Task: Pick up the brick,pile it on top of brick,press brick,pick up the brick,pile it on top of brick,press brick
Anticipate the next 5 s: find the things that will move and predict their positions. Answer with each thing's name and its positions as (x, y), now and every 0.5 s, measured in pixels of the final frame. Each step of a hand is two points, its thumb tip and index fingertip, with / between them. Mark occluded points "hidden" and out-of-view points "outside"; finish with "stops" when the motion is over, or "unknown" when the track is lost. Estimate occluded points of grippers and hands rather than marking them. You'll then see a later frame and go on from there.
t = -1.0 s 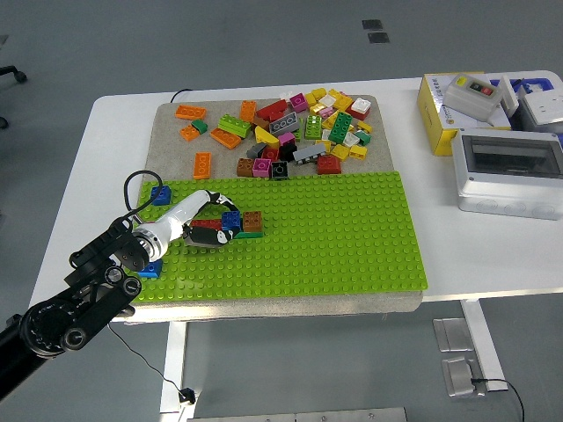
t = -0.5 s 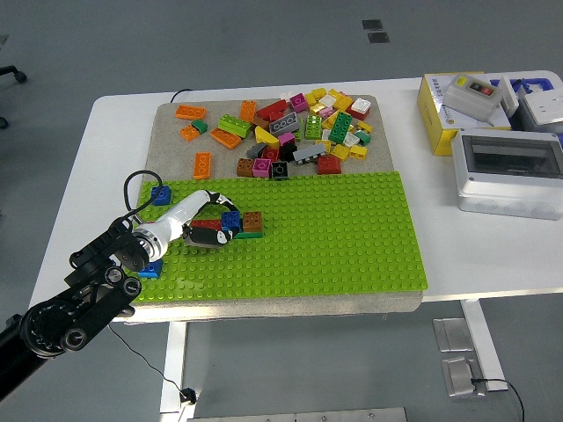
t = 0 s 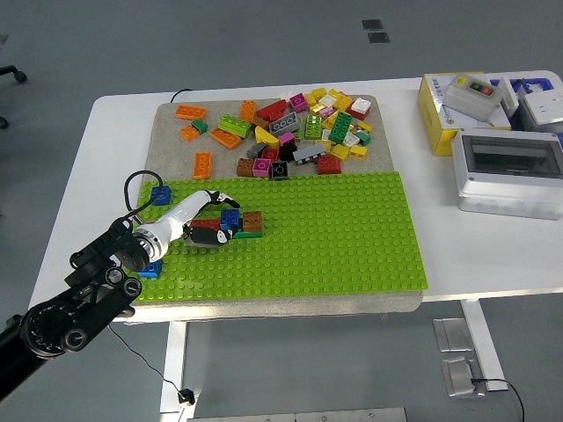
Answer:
white and black robot hand: (237, 227)/(238, 207) (237, 229)/(239, 207) (236, 231)/(238, 208) (238, 231)/(239, 209) (237, 223)/(236, 200) (222, 221)/(221, 196) (230, 231)/(224, 209) (234, 233)/(226, 213) (237, 236)/(228, 216) (241, 237)/(233, 218) (245, 237)/(237, 220)

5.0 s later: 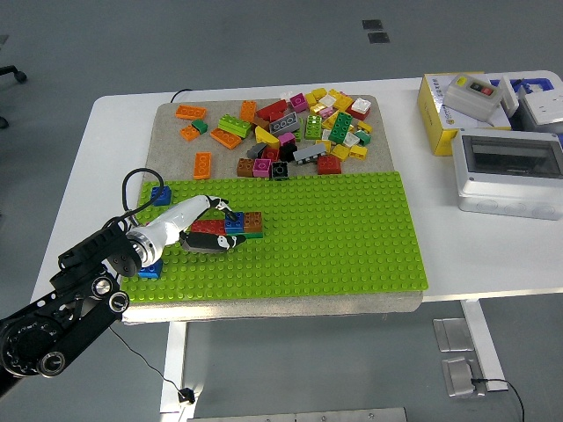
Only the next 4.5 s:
white and black robot hand: (245, 237)/(237, 220) (242, 237)/(235, 221) (243, 236)/(235, 219) (250, 215)/(243, 197) (252, 190)/(249, 171) (239, 172)/(240, 149) (179, 179)/(176, 152) (153, 200)/(157, 176) (136, 215)/(145, 194) (135, 219)/(144, 199)

